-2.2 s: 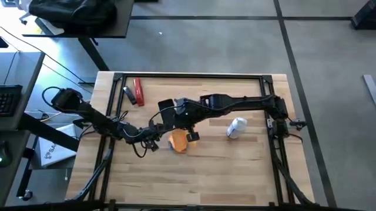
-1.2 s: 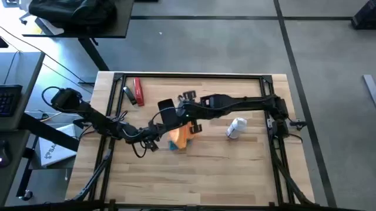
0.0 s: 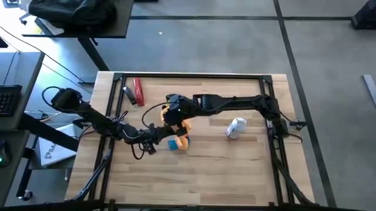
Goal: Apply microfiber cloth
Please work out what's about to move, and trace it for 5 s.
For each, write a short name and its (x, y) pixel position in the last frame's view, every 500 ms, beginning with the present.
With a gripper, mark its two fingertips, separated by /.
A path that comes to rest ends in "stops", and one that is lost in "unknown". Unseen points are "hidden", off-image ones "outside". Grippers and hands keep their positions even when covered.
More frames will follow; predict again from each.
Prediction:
orange microfiber cloth: (177, 128) (179, 131) (179, 132) (181, 133) (181, 122) (181, 105) (184, 111) (186, 116) (186, 113) stops
right gripper: (173, 124)/(172, 121) (175, 128)/(174, 125) (174, 129)/(173, 126) (179, 130)/(177, 127) (181, 119)/(180, 116) (182, 105)/(181, 102) (183, 110)/(182, 107) (183, 114)/(182, 111) (183, 111)/(182, 108) (183, 108)/(182, 105) (181, 108)/(181, 105)

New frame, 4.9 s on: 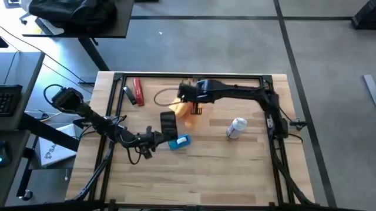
orange microfiber cloth: (185, 109) (181, 124) (178, 133) (177, 130) (177, 124) (177, 110) (171, 107) (166, 116) (164, 115) (165, 115) (167, 116)
right gripper: (183, 105)/(182, 103) (175, 118)/(174, 115) (171, 126)/(170, 123) (172, 124)/(171, 121) (173, 117)/(172, 114) (173, 105)/(173, 102) (170, 109)/(169, 106) (166, 119)/(165, 116) (165, 121)/(164, 118) (164, 120)/(164, 117) (164, 117)/(164, 114)

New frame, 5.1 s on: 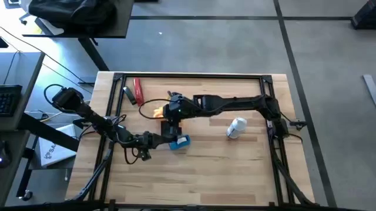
orange microfiber cloth: (167, 117) (168, 115) (168, 113) (168, 114) (169, 118) (175, 116) (176, 119) (176, 124) (178, 132) (186, 116) (201, 101)
black smartphone: (169, 127) (169, 127) (169, 127) (169, 127) (169, 127) (168, 127) (169, 125) (168, 120) (164, 110) stops
left gripper: (175, 140)/(174, 138) (175, 140)/(173, 138) (174, 141)/(173, 138) (174, 140)/(173, 138) (173, 140)/(172, 137) (173, 140)/(172, 138) (174, 137)/(173, 135) (173, 129)/(172, 126) (169, 114)/(168, 111) (170, 106)/(169, 104) (169, 105)/(168, 103)
right gripper: (164, 116)/(164, 113) (167, 113)/(167, 110) (170, 110)/(169, 107) (170, 112)/(169, 109) (168, 119)/(167, 116) (172, 114)/(172, 111) (172, 118)/(171, 115) (172, 123)/(171, 120) (176, 126)/(176, 123) (184, 110)/(183, 107) (194, 97)/(194, 94)

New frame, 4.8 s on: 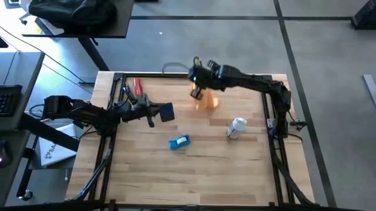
orange microfiber cloth: (204, 98) (196, 107) (202, 118) (207, 130) stops
black smartphone: (166, 112) (165, 110) (165, 106) (165, 102) (167, 105) (168, 111) (169, 115) (170, 116) (170, 118) (170, 120) (170, 123)
left gripper: (169, 106)/(169, 104) (169, 104)/(168, 101) (168, 99)/(167, 97) (168, 95)/(167, 92) (169, 98)/(168, 96) (173, 110)/(172, 108) (175, 118)/(174, 116) (175, 122)/(174, 120) (174, 126)/(174, 124) (173, 129)/(172, 126) (172, 132)/(170, 129)
right gripper: (196, 90)/(197, 87) (190, 108)/(190, 105) (195, 123)/(195, 120) (201, 138)/(200, 135) (193, 137)/(194, 126) (184, 133)/(185, 119) (180, 132)/(180, 118) (176, 130)/(177, 118) (174, 129)/(175, 119) (176, 130)/(176, 119) (183, 131)/(182, 119)

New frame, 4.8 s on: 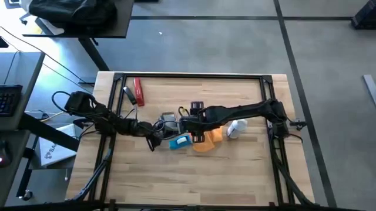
white spray bottle: (236, 128) (236, 128) (236, 128) (236, 128) (236, 128) (234, 128) (227, 130) stops
left gripper: (172, 131)/(171, 129) (172, 132)/(169, 129) (170, 135)/(167, 127) (163, 122)/(163, 114) (165, 110)/(165, 102) (167, 110)/(167, 103) (166, 111)/(167, 103) (164, 115)/(165, 107) (160, 118)/(160, 111) (158, 120)/(157, 113) (157, 121)/(157, 114)
right gripper: (179, 132)/(179, 120) (189, 130)/(187, 118) (199, 112)/(197, 98) (227, 104)/(230, 92) (248, 124)/(251, 114) (239, 134)/(241, 120) (232, 134)/(233, 121) (234, 134)/(235, 122) (243, 129)/(241, 117) (242, 126)/(241, 118) (237, 124)/(237, 122)

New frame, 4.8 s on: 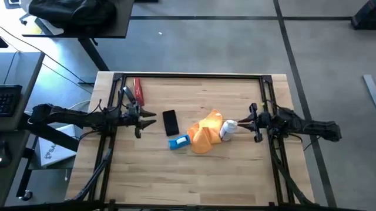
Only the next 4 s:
left gripper: (157, 121)/(157, 114) (157, 121)/(157, 115) (157, 122)/(157, 119) (151, 125)/(151, 123) stops

